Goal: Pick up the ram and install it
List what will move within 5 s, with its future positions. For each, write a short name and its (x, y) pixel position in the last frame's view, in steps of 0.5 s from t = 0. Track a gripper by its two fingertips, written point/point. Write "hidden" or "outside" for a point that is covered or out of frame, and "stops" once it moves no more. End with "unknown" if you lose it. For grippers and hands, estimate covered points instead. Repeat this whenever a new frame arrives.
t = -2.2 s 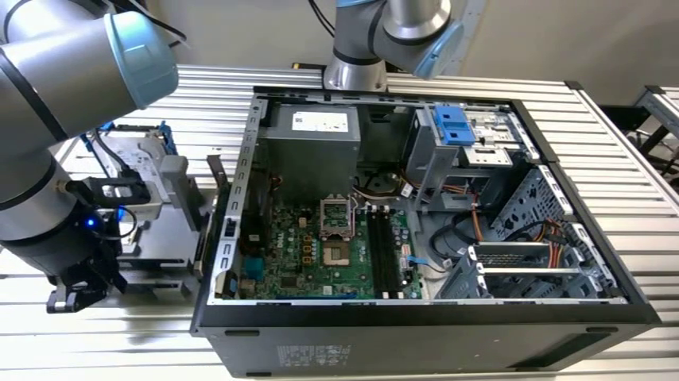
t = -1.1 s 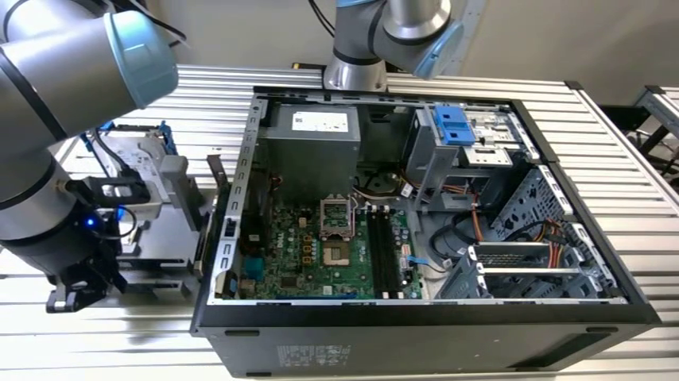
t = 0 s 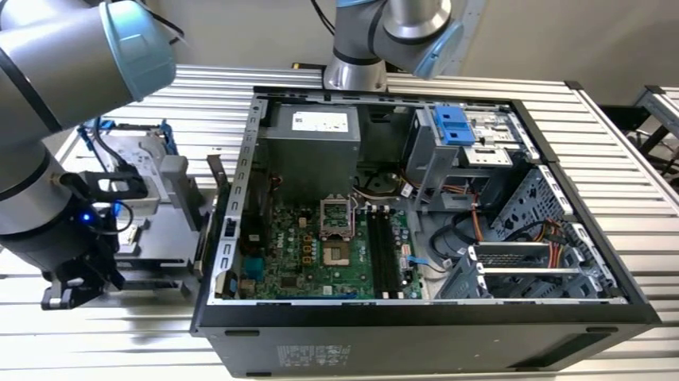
RAM stick: (124, 285) (122, 283) (121, 281) (119, 279) (117, 278) (116, 276) (114, 274) (112, 272) (110, 270) (108, 267) (105, 265)
gripper: (115, 285)/(115, 285) (114, 284)/(114, 284) (112, 282)/(112, 282) (111, 280)/(111, 280) (109, 278)/(109, 278) (107, 276)/(107, 276) (105, 275)/(105, 275) (103, 272)/(103, 272) (100, 269)/(100, 269) (98, 266)/(98, 266) (96, 264)/(96, 264)

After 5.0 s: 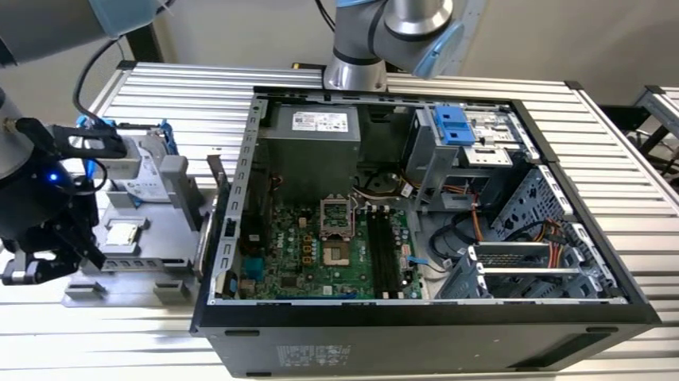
RAM stick: (105, 265) (103, 262) (100, 260) (98, 258) (95, 255) (92, 252) (90, 249) (87, 246) (84, 242) (81, 238) (77, 234)
gripper: (96, 264)/(96, 264) (93, 262)/(93, 262) (91, 259)/(91, 259) (89, 257)/(89, 257) (86, 254)/(86, 254) (84, 251)/(84, 251) (81, 248)/(81, 248) (78, 245)/(78, 245) (75, 242)/(75, 242) (72, 238)/(72, 238) (68, 234)/(68, 234)

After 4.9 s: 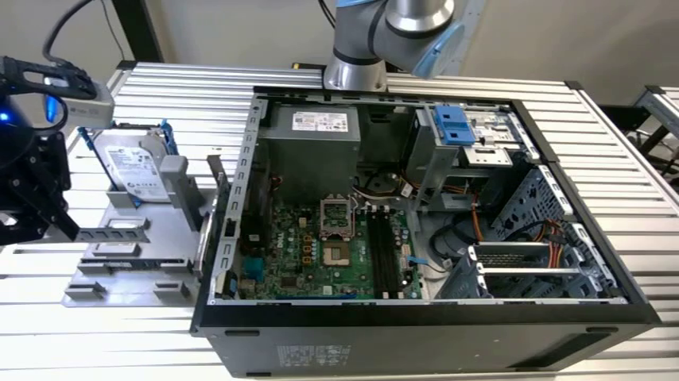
RAM stick: (78, 235) (75, 231) (71, 228) (68, 224) (65, 220) (62, 217) (59, 213) (55, 209) (52, 205) (48, 201) (44, 197)
gripper: (69, 235)/(69, 235) (66, 231)/(66, 231) (62, 228)/(62, 228) (59, 224)/(59, 224) (56, 221)/(56, 221) (52, 217)/(52, 217) (49, 213)/(49, 213) (45, 209)/(45, 209) (41, 205)/(41, 205) (37, 201)/(37, 201) (34, 197)/(34, 197)

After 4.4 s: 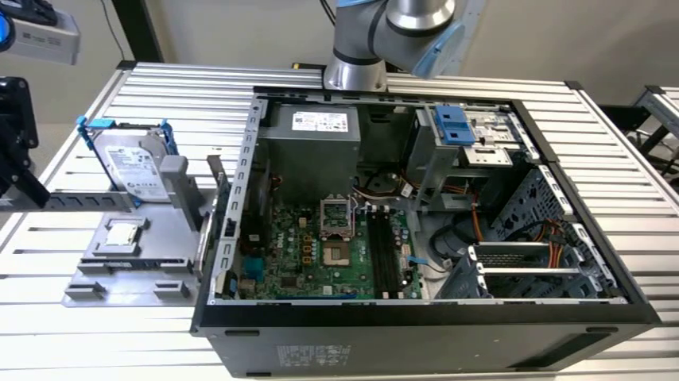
RAM stick: (49, 202) (45, 198) (41, 193) (37, 189) (33, 185) (29, 181) (29, 180) (29, 180) (37, 180) (51, 180) (68, 181)
gripper: (38, 202)/(38, 202) (34, 197)/(34, 197) (31, 193)/(31, 193) (27, 189)/(27, 189) (23, 185)/(23, 185) (19, 181)/(19, 181) (19, 180)/(19, 180) (18, 180)/(18, 180) (26, 180)/(26, 180) (43, 180)/(43, 180) (59, 181)/(59, 181)

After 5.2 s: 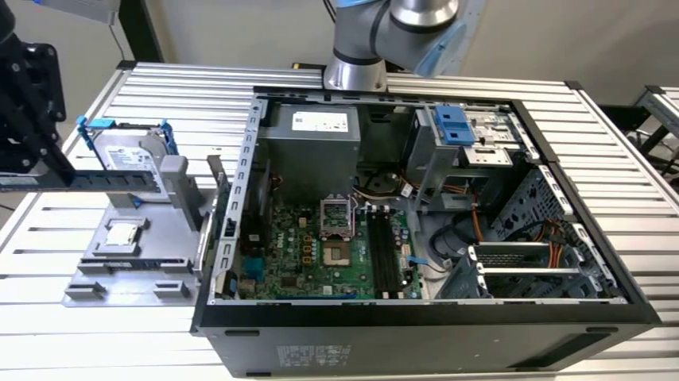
RAM stick: (74, 181) (89, 181) (105, 182) (120, 182) (138, 182) (155, 182) (171, 182) (188, 182) (205, 182) (222, 182) (239, 183)
gripper: (66, 181)/(66, 181) (81, 181)/(81, 181) (97, 181)/(97, 181) (114, 181)/(114, 181) (131, 181)/(131, 181) (148, 182)/(148, 182) (165, 182)/(165, 182) (183, 182)/(183, 182) (201, 182)/(201, 182) (217, 182)/(217, 182) (233, 183)/(233, 183)

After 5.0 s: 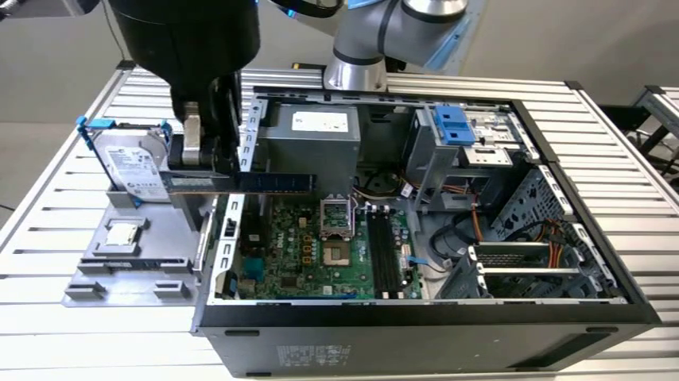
RAM stick: (239, 183) (256, 183) (271, 183) (283, 183) (296, 183) (309, 183) (323, 183) (340, 183) (353, 183) (369, 184) (379, 184)
gripper: (233, 183)/(233, 183) (249, 183)/(249, 183) (263, 183)/(263, 183) (277, 183)/(277, 183) (290, 183)/(290, 183) (303, 183)/(303, 183) (317, 184)/(317, 184) (330, 184)/(330, 184) (344, 184)/(344, 184) (357, 184)/(357, 184) (372, 184)/(372, 184)

